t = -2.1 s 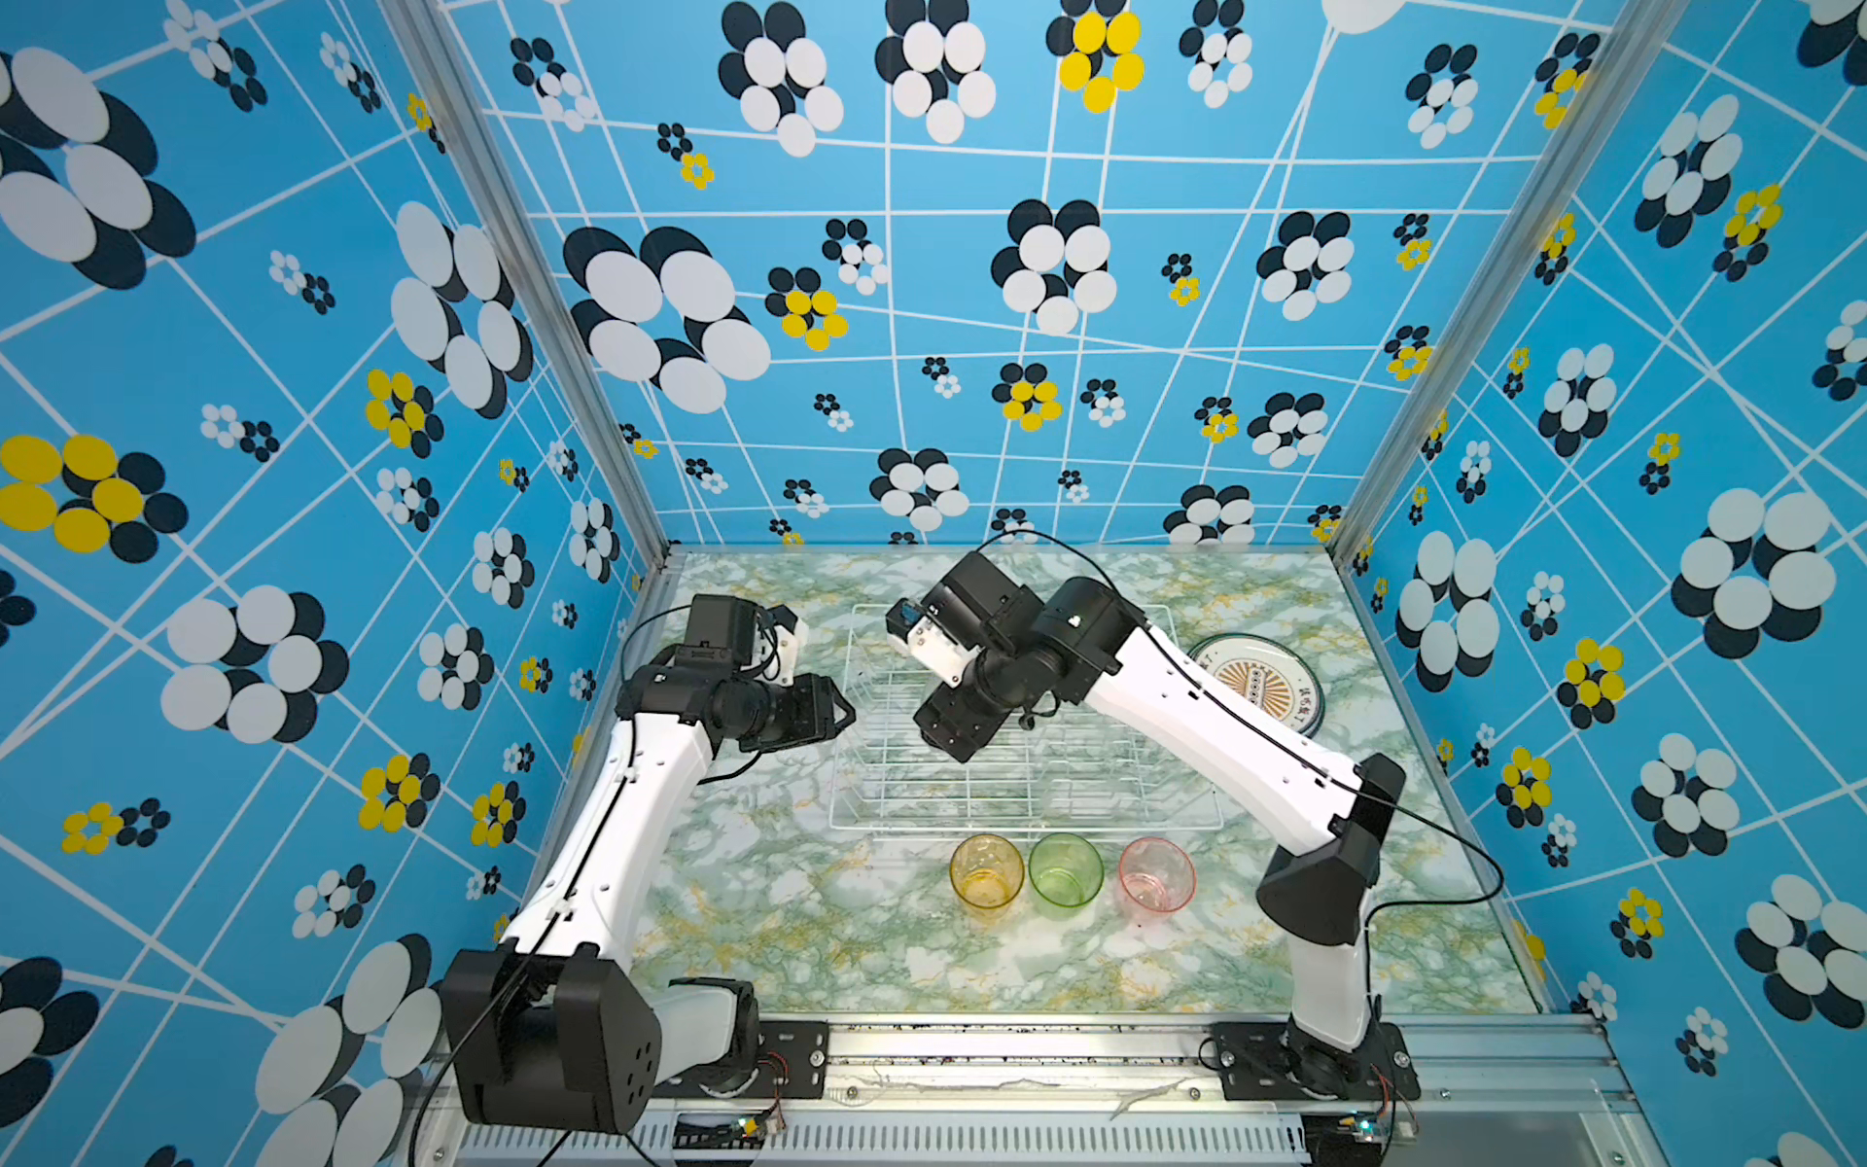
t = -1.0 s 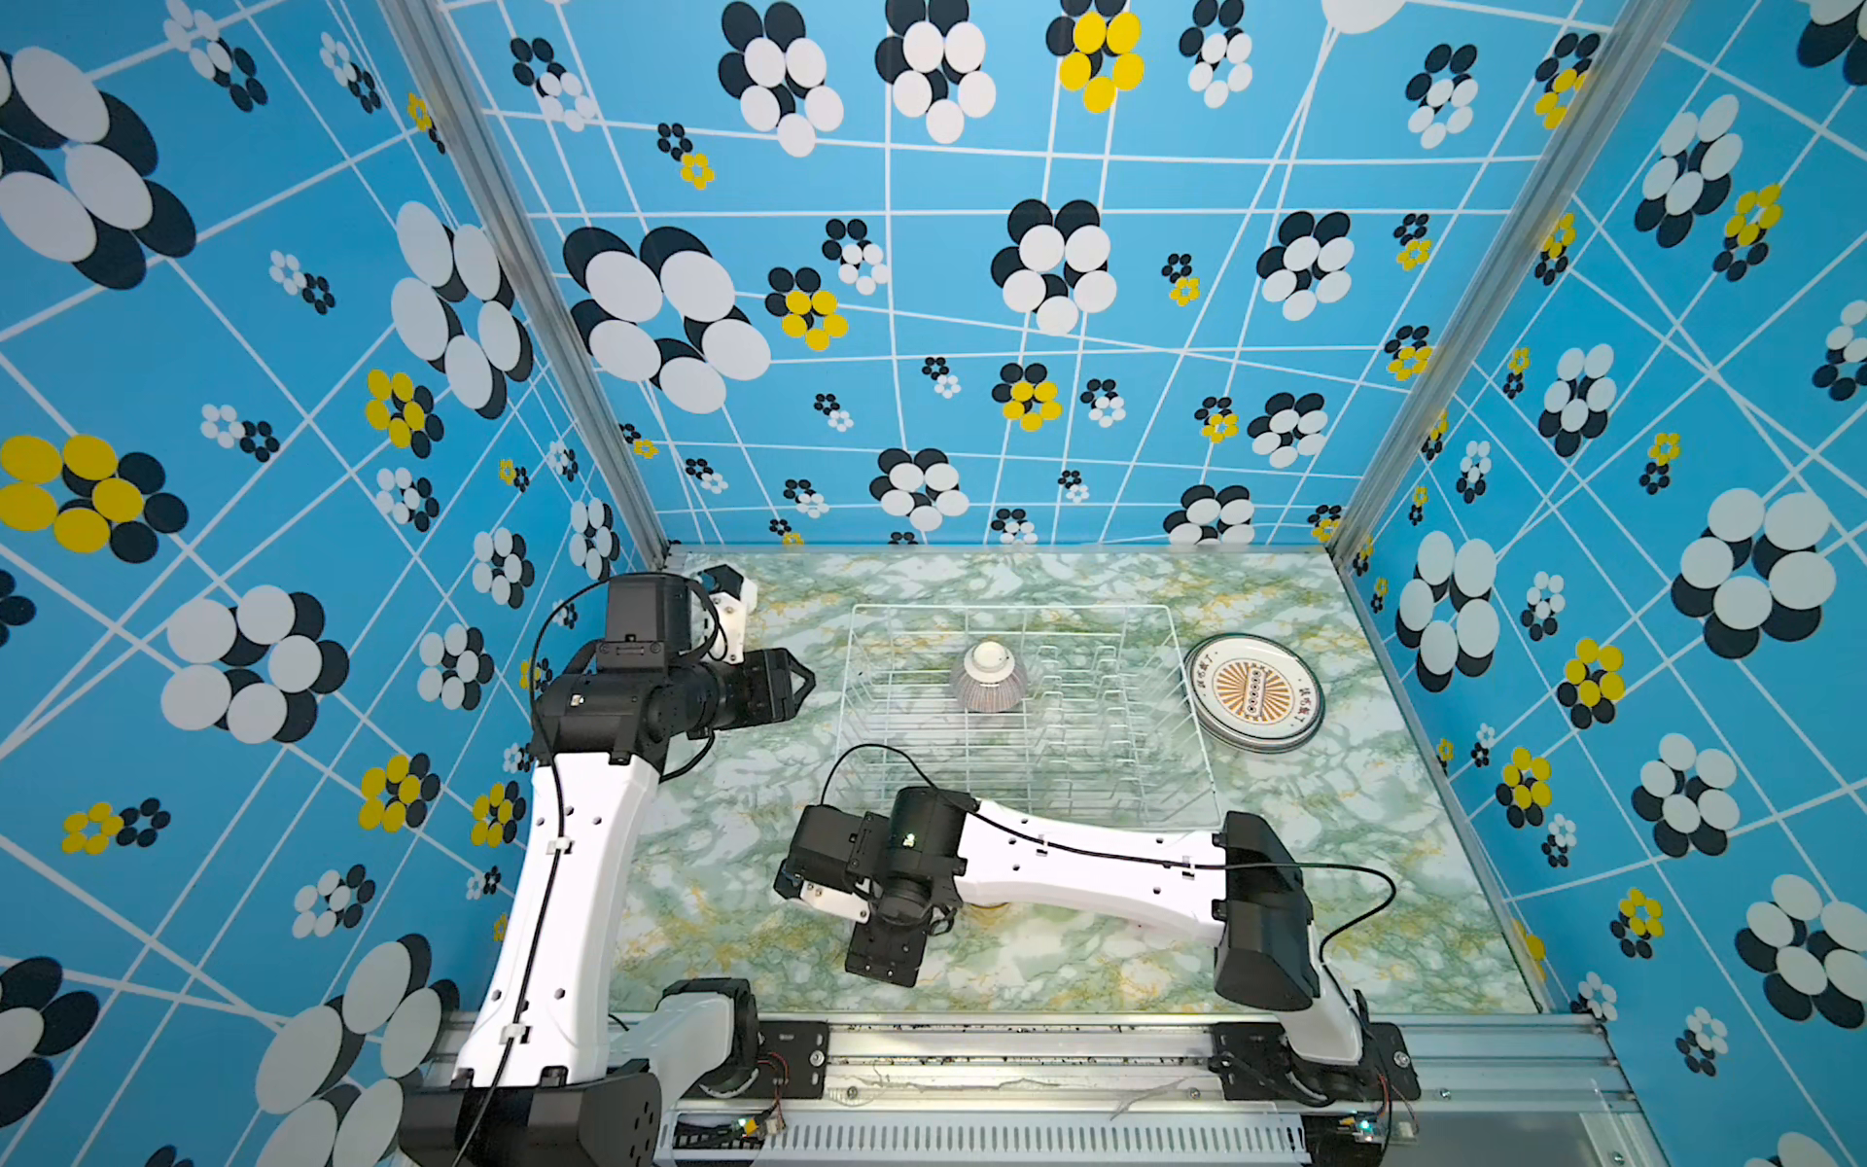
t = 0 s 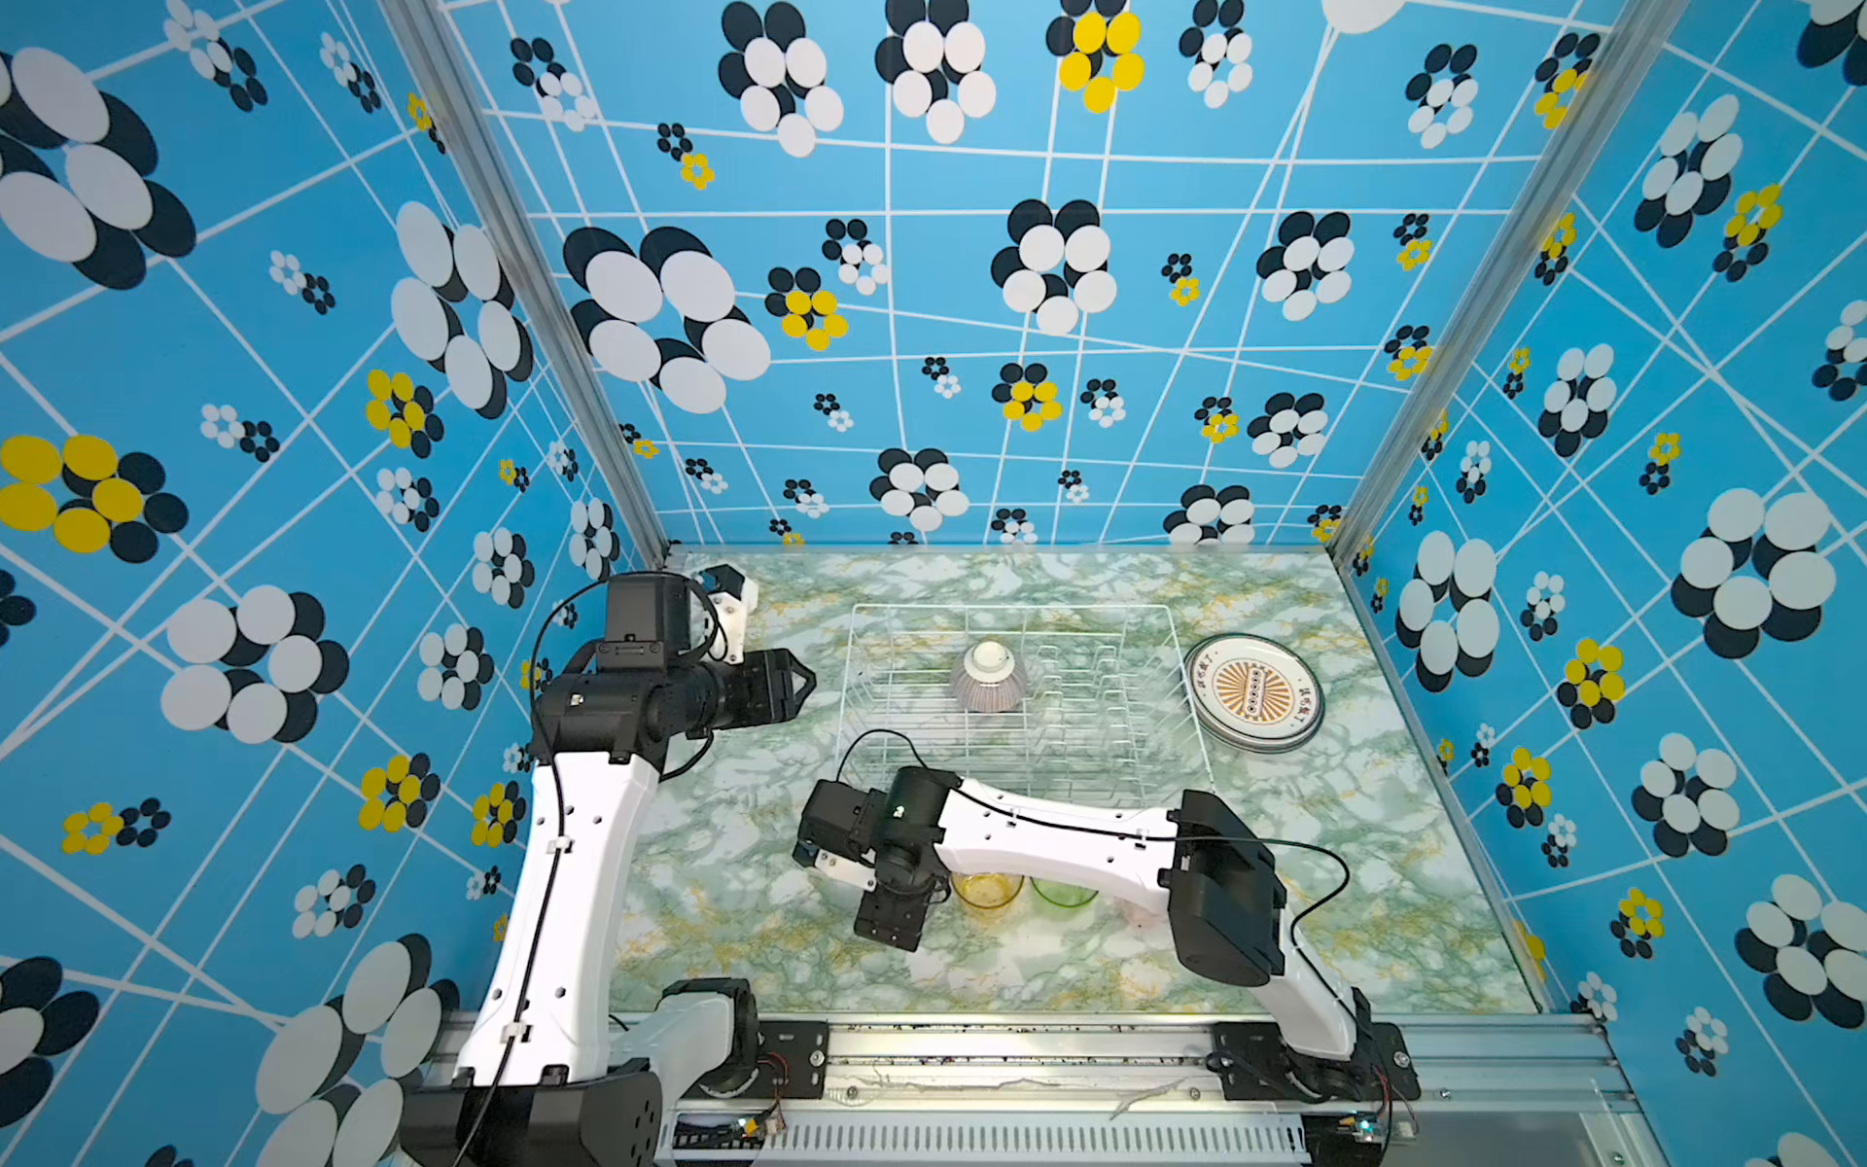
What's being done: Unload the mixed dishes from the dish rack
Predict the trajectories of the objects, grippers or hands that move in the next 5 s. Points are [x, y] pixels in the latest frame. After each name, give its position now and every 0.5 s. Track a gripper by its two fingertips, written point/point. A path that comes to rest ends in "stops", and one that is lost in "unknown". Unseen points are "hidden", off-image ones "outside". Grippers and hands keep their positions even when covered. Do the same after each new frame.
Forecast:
mauve striped bowl: [989, 677] [989, 677] [989, 677] [989, 677] [989, 677] [989, 677] [989, 677] [989, 677] [989, 677] [970, 700] [960, 705]
robot's left gripper: [768, 686]/[813, 680] [768, 687]/[814, 680] [770, 692]/[812, 687] [854, 686]/[882, 692] [951, 646]/[984, 656] [965, 648]/[1004, 660] [973, 657]/[1013, 672] [976, 650]/[1014, 664] [983, 646]/[1013, 658] [967, 664]/[998, 677] [933, 693]/[965, 704]
robot's right gripper: [889, 933]/[909, 866] [889, 938]/[911, 863] [877, 895]/[909, 814] [1036, 701]/[1095, 671] [1114, 673]/[1180, 667] [1133, 666]/[1199, 666] [1132, 665]/[1197, 666] [1132, 672]/[1197, 672] [1128, 671]/[1192, 671] [1120, 679]/[1179, 682] [1050, 707]/[1096, 711]

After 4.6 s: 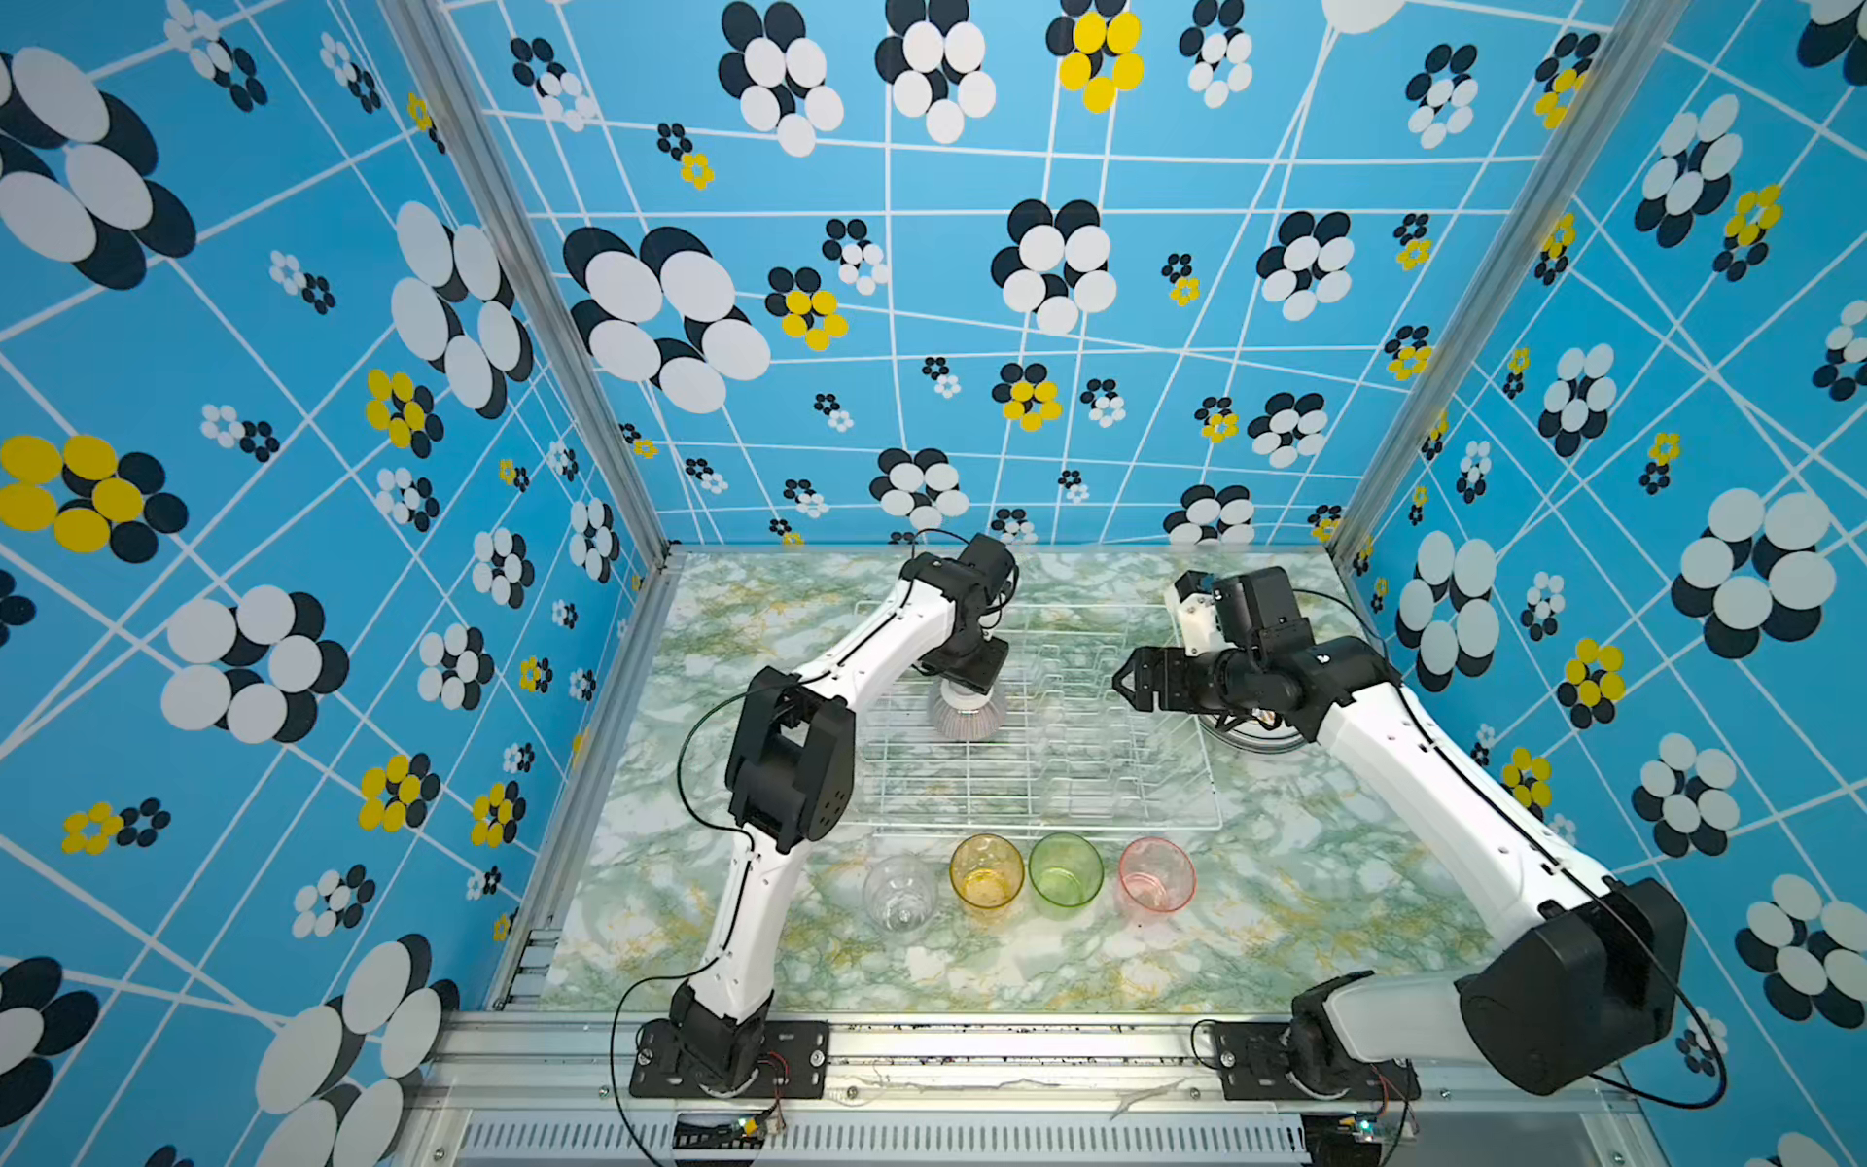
mauve striped bowl: [966, 706] [958, 705] [951, 703] [973, 693] [994, 689] [952, 715] [895, 748] [861, 767] hidden hidden hidden
robot's left gripper: [956, 673]/[987, 686] [930, 690]/[963, 699] [922, 678]/[951, 675] [946, 669]/[969, 660] [965, 664]/[984, 652] [980, 655]/[994, 647] [855, 620]/[901, 610] [647, 640]/[728, 624] [620, 663]/[710, 651] [645, 670]/[726, 659] [655, 671]/[734, 661]
robot's right gripper: [1115, 682]/[1173, 685] [1032, 715]/[1074, 721] [1014, 718]/[1033, 728] [1005, 688]/[1017, 700] [996, 671]/[1001, 679] [993, 669]/[994, 671] [968, 670]/[971, 669] [812, 861]/[814, 854] [797, 940]/[798, 934] [819, 919]/[819, 913] [822, 921]/[822, 898]

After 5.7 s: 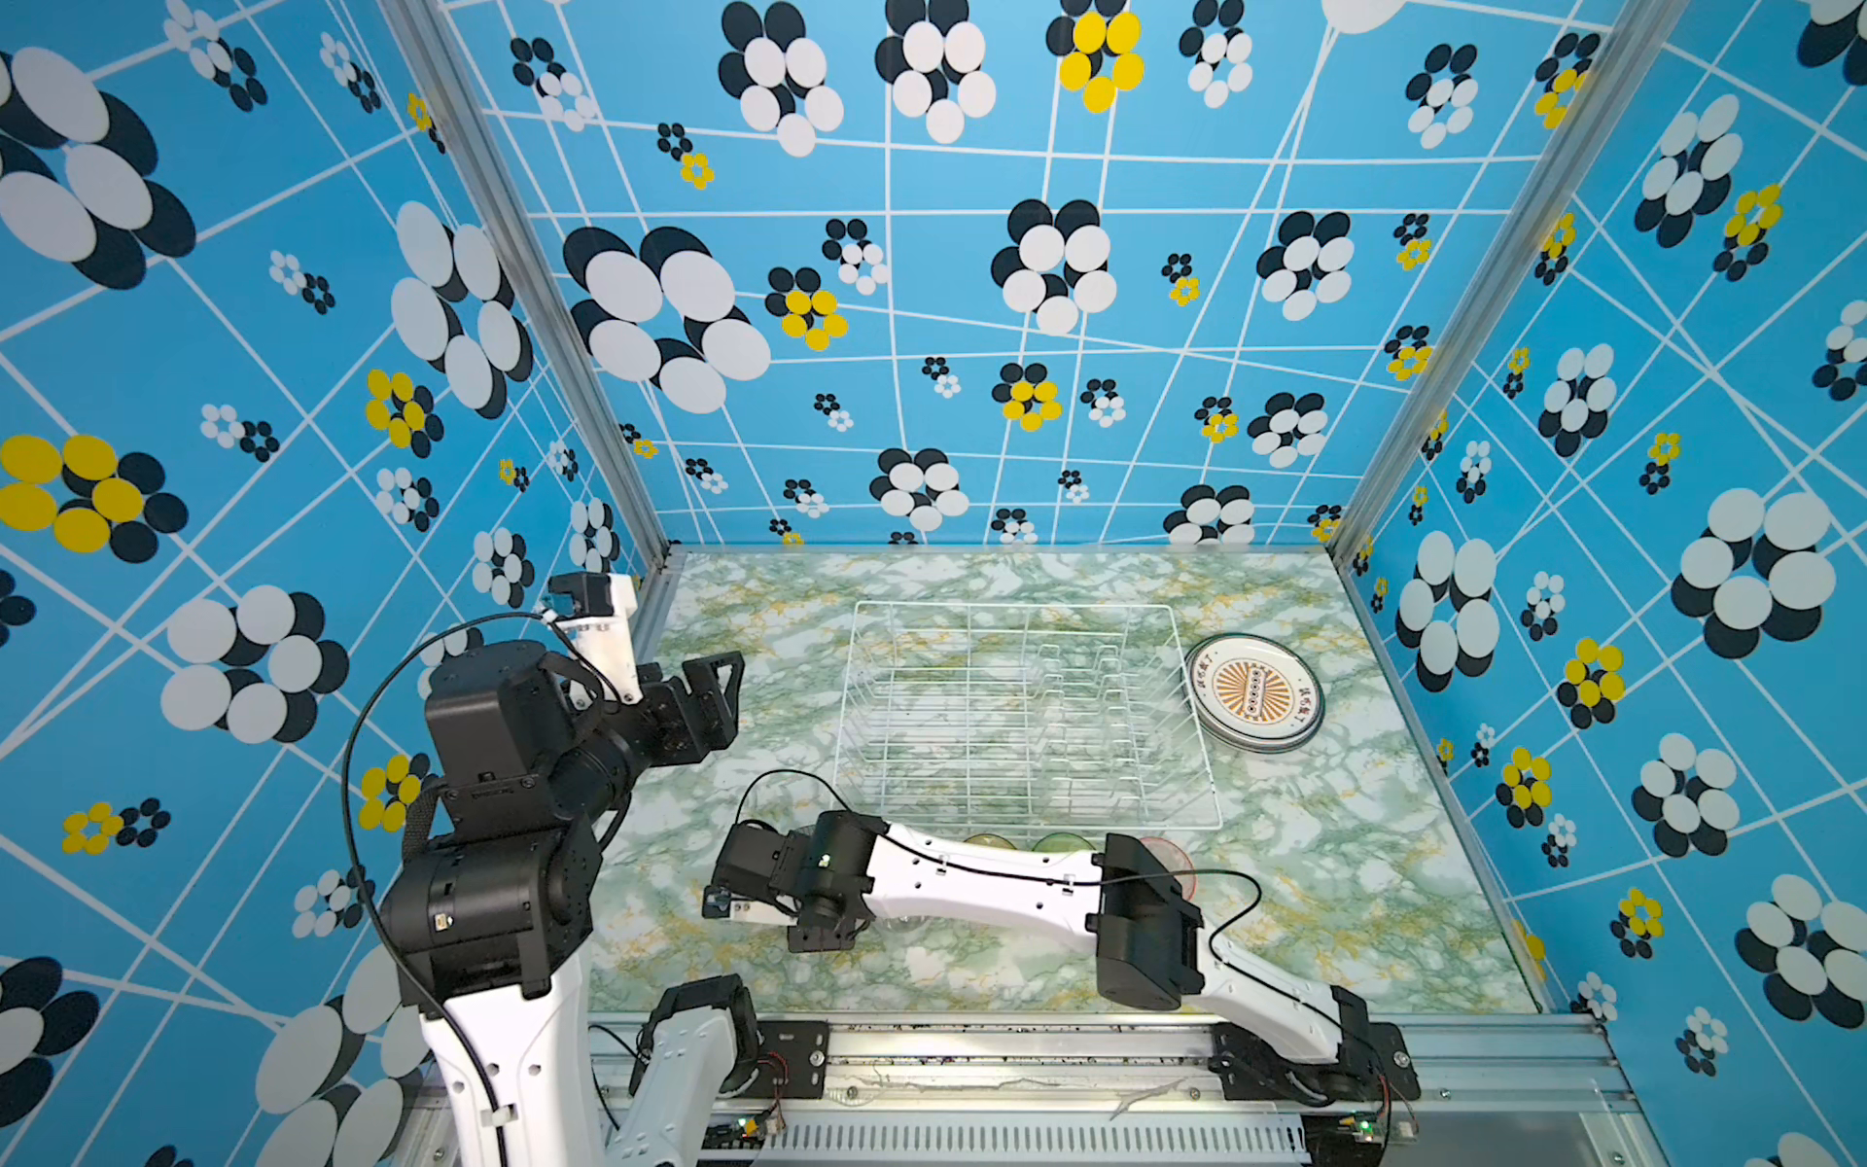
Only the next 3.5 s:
robot's left gripper: [662, 667]/[739, 656] [673, 672]/[746, 659] [740, 682]/[808, 676] [730, 693]/[803, 688] [749, 719]/[813, 717] [772, 699]/[837, 709] stops
robot's right gripper: [816, 920]/[818, 884] [822, 876]/[830, 835] [1119, 693]/[1164, 674] [1268, 720]/[1319, 732] [1267, 710]/[1315, 725] [1276, 727]/[1331, 748] [1250, 709]/[1308, 724] [1238, 704]/[1311, 721]

